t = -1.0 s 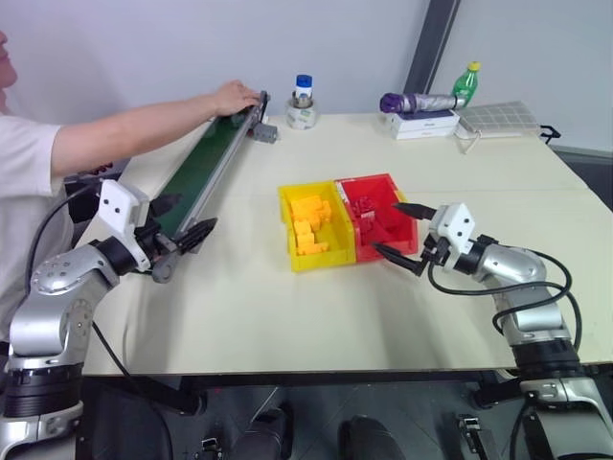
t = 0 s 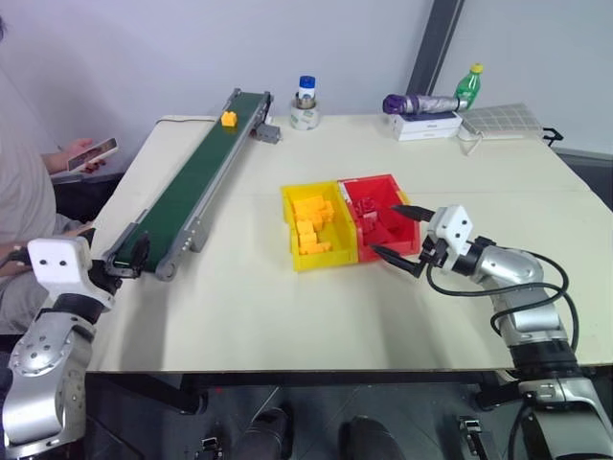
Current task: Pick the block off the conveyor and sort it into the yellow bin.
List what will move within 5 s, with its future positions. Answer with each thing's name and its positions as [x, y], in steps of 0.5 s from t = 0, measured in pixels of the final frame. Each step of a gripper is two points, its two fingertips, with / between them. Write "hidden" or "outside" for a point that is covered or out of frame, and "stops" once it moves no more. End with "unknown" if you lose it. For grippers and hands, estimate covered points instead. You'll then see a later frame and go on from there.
yellow toy block: [229, 119] [219, 130] [209, 141] [202, 153] [193, 167] [180, 182] [168, 200] [176, 197] [238, 183] [300, 194] [296, 201]
left gripper: [95, 228]/[147, 233] [94, 222]/[146, 227] [95, 215]/[147, 219] [109, 217]/[160, 218] [119, 192]/[168, 195] [142, 199]/[182, 203] [145, 206]/[179, 210] [162, 195]/[187, 198] [227, 179]/[250, 184] [274, 188]/[298, 199] [230, 195]/[262, 216]

